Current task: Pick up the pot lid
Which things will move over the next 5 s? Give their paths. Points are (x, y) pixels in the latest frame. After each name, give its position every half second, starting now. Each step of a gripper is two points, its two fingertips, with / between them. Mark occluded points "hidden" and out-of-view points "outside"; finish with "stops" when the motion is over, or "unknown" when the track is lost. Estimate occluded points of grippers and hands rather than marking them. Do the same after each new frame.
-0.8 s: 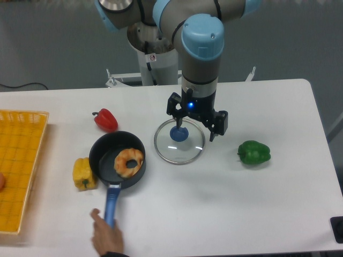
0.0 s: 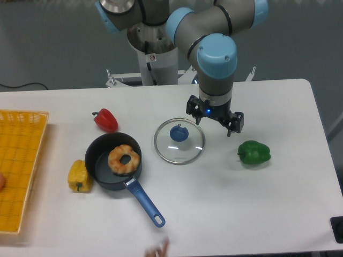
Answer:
dark saucepan with blue handle: (117, 167) (125, 173) (133, 179) (141, 185) stops
glazed donut: (124, 160) (130, 166) (137, 172) (143, 178) stops
gripper: (229, 135)/(200, 124) (226, 130)/(198, 119) (220, 130)/(193, 119) (208, 137)/(183, 126) (196, 141)/(172, 130) (191, 141)/(167, 129) (190, 140)/(167, 128) (190, 140)/(167, 128) (189, 140)/(167, 128) (187, 139)/(169, 130) (186, 140)/(170, 132)

